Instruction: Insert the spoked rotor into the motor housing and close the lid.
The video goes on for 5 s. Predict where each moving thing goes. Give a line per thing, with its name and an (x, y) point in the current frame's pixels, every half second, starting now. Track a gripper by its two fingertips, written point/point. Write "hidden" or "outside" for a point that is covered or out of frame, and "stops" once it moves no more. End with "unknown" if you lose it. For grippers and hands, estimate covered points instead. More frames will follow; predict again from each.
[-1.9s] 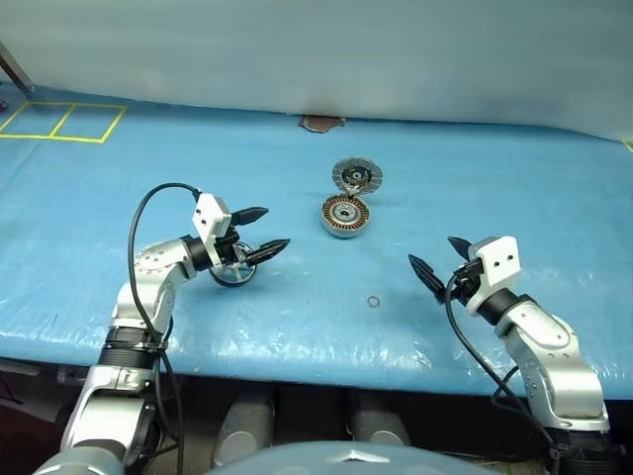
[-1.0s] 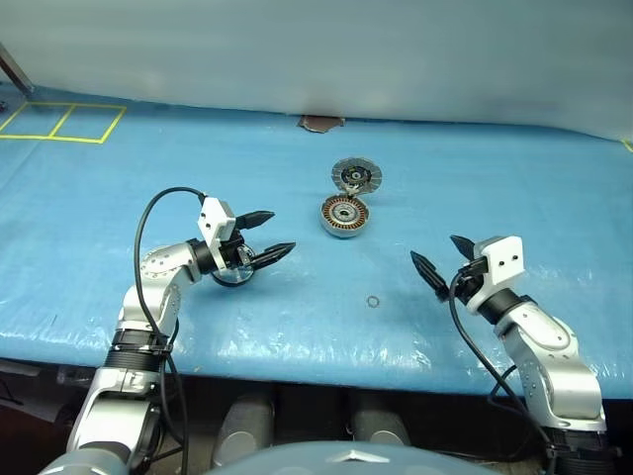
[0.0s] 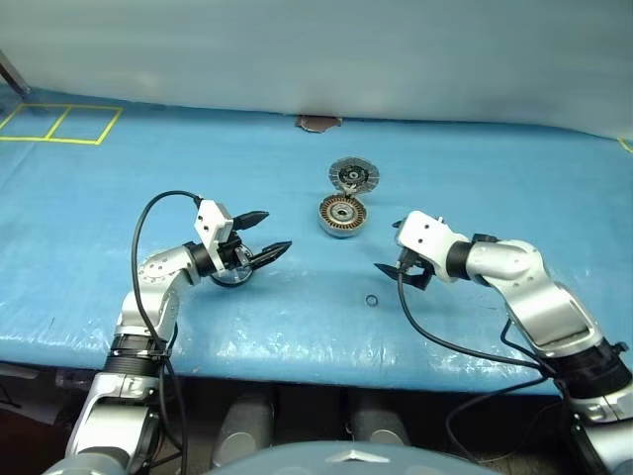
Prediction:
motor housing with lid: (349, 198) (349, 198) (346, 197) (344, 197) (344, 197) (344, 199) (345, 205) (341, 210) (324, 235) (320, 246) (308, 249)
left gripper: (269, 213)/(292, 241) (265, 220)/(289, 247) (259, 223)/(285, 250) (254, 226)/(280, 251) (252, 228)/(278, 253) (247, 225)/(274, 250) (237, 215)/(265, 240) (231, 210)/(260, 235) stops
right gripper: (374, 264)/(392, 226) (356, 262)/(369, 220) (342, 249)/(353, 208) (338, 246)/(346, 205) (339, 239)/(345, 211) (339, 238)/(345, 216) (337, 244)/(343, 221) (332, 251)/(338, 229) (316, 277)/(321, 254) (311, 289)/(317, 266) (299, 291)/(305, 268)

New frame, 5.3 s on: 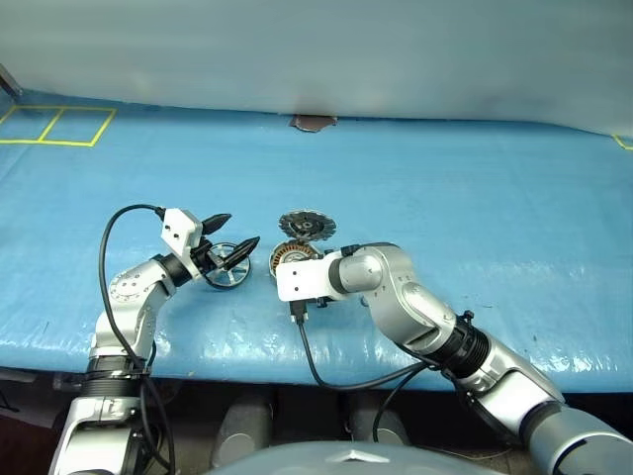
small metal ring: (371, 301) (371, 301) (371, 301) (371, 301) (371, 301) (371, 301) (371, 301) (371, 301) (371, 300) (363, 287) (330, 268)
left gripper: (231, 215)/(260, 237) (231, 213)/(259, 236) (234, 213)/(261, 237) (237, 214)/(263, 239) (248, 224)/(268, 253) (266, 245)/(275, 284) (277, 259)/(283, 302) (278, 257)/(285, 300) (276, 256)/(284, 299) (274, 256)/(282, 297) (269, 257)/(278, 297)
right gripper: (292, 292)/(298, 269) (293, 295)/(299, 272) (305, 287)/(313, 259) (317, 278)/(328, 244) (343, 269)/(364, 239) (366, 273)/(392, 253) (359, 292)/(383, 273) (358, 307)/(380, 288) (362, 307)/(378, 293) (358, 291)/(368, 281) (325, 274)/(335, 261)

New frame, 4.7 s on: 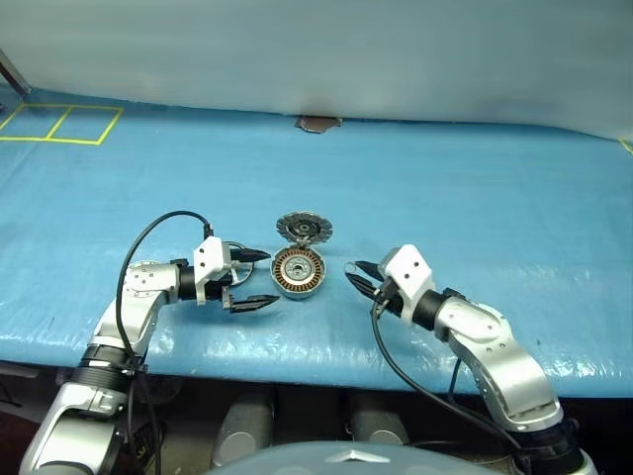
small metal ring: (350, 268) (313, 267) (302, 265) (297, 266) (295, 266) (295, 266) (294, 266) (294, 266) (294, 267) (294, 267) hidden
left gripper: (271, 256)/(280, 297) (267, 257)/(276, 297) (261, 251)/(272, 291) (260, 251)/(271, 291) stops
right gripper: (345, 273)/(355, 262) (308, 274)/(318, 260) (299, 271)/(307, 258) (294, 272)/(302, 260) (292, 271)/(300, 260) (291, 270)/(298, 260) (289, 268)/(296, 259) (289, 267)/(295, 261) (289, 267)/(294, 262) stops

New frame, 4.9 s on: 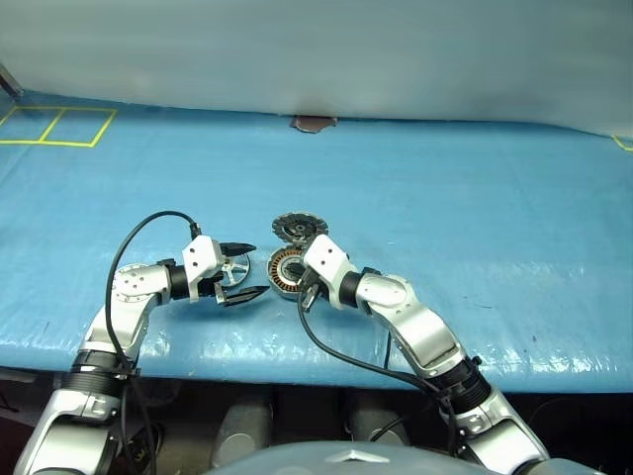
left gripper: (257, 247)/(270, 287) (256, 248)/(269, 288) (253, 246)/(267, 284) (245, 242)/(261, 276) (231, 248)/(248, 280) (210, 248)/(230, 276) (216, 229)/(235, 260) (225, 238)/(228, 266) (220, 244)/(220, 270) (218, 249)/(216, 275) (218, 250)/(217, 275)
right gripper: (287, 268)/(291, 264) (287, 268)/(291, 264) (288, 268)/(291, 261) (305, 263)/(309, 257) (314, 269)/(322, 257) (305, 282)/(315, 262) (295, 294)/(300, 271) (295, 293)/(301, 269) (293, 289)/(299, 266) (291, 287)/(298, 264) (290, 285)/(297, 261)

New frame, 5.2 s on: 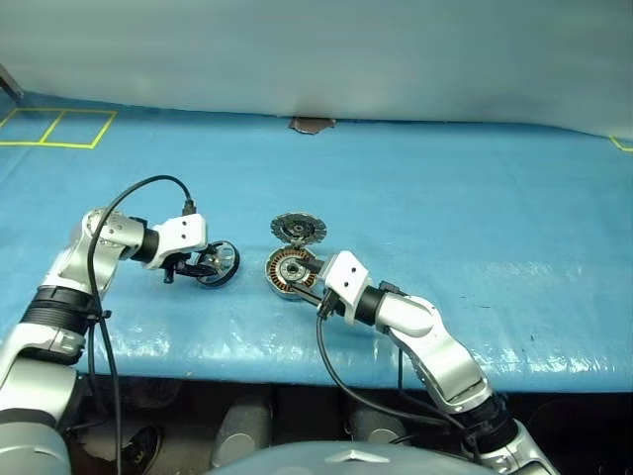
spoked rotor: (217, 264) (223, 264) (227, 265) (223, 269) (219, 271) (215, 268) (221, 267) (234, 268) (231, 268) stops
left gripper: (218, 250)/(218, 272) (219, 247)/(221, 267) (226, 237)/(227, 259) (231, 239)/(229, 269) (222, 254)/(218, 288) (216, 253)/(213, 283) (224, 250)/(226, 277) (240, 247)/(238, 272) (235, 249)/(231, 277) (230, 251)/(224, 281) (227, 249)/(225, 280)

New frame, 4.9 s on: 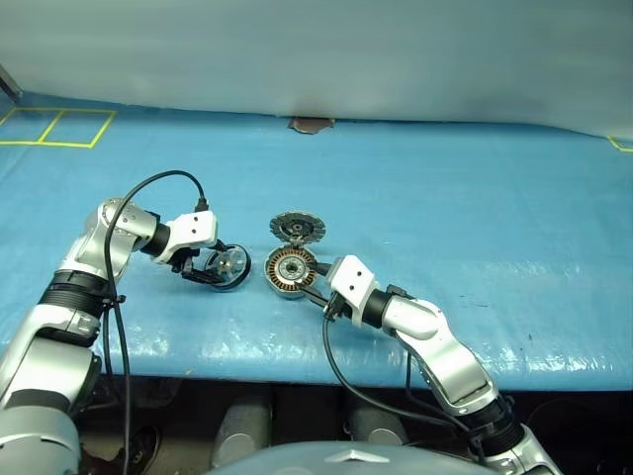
spoked rotor: (228, 267) (227, 264) (226, 262) (226, 262) (225, 263) (226, 262) (226, 257) (232, 251) (244, 248) (258, 249) (272, 251)
left gripper: (228, 249)/(225, 281) (227, 247)/(225, 277) (225, 245)/(225, 273) (223, 244)/(225, 271) (222, 246)/(223, 271) (225, 250)/(224, 269) (225, 246)/(225, 264) (232, 239)/(230, 258) (245, 234)/(241, 256) (259, 236)/(254, 257) (273, 239)/(267, 259)
right gripper: (295, 283)/(307, 263) (295, 281)/(307, 261) (296, 280)/(308, 260) (297, 279)/(309, 259) (299, 277)/(310, 258) (299, 275)/(311, 256) (300, 274)/(312, 255) (308, 273)/(319, 254) (317, 281)/(328, 263) (322, 287)/(332, 269) (325, 291)/(336, 273)

